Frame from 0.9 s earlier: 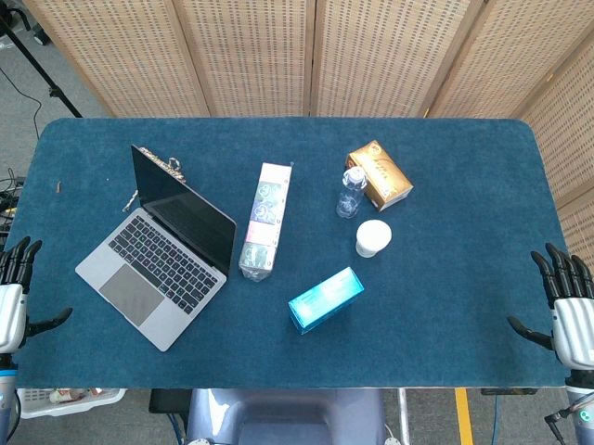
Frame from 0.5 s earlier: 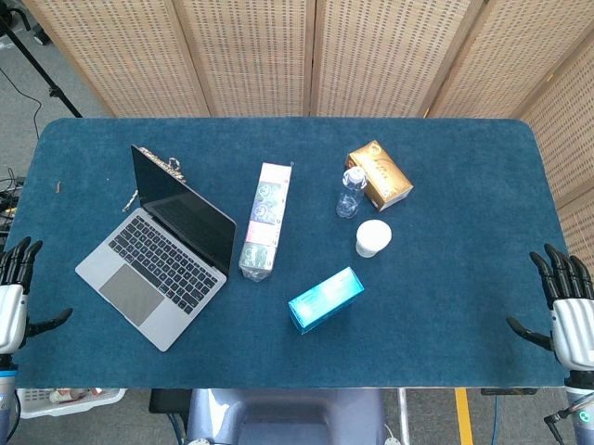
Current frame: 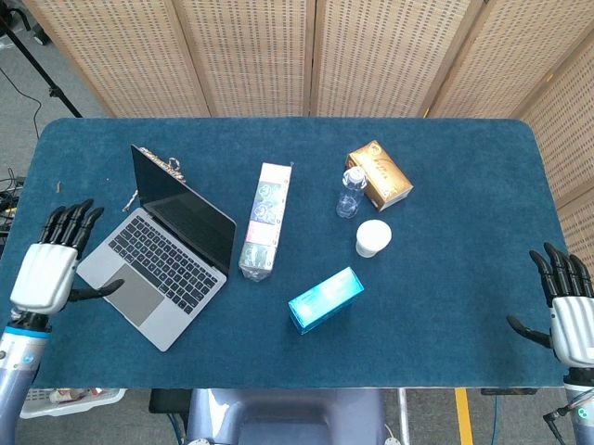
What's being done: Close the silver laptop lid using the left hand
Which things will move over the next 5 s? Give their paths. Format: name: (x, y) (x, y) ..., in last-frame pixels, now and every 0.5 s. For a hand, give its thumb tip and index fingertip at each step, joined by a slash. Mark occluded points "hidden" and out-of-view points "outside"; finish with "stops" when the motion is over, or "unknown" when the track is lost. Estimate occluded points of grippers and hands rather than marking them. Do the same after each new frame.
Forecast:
silver laptop: (160, 250) (160, 250) (160, 250) (159, 251) (154, 256) (148, 263) (146, 266) (145, 268) (143, 273) (141, 276) (140, 279)
left robot hand: (123, 281)/(103, 208) (192, 252)/(182, 188) (234, 240)/(227, 190) (244, 244)/(233, 208) (235, 245)/(212, 221) (222, 250)/(191, 230) (216, 253)/(184, 235) (209, 257)/(175, 242) (193, 267)/(158, 256) (182, 283)/(148, 272) (171, 298)/(138, 289)

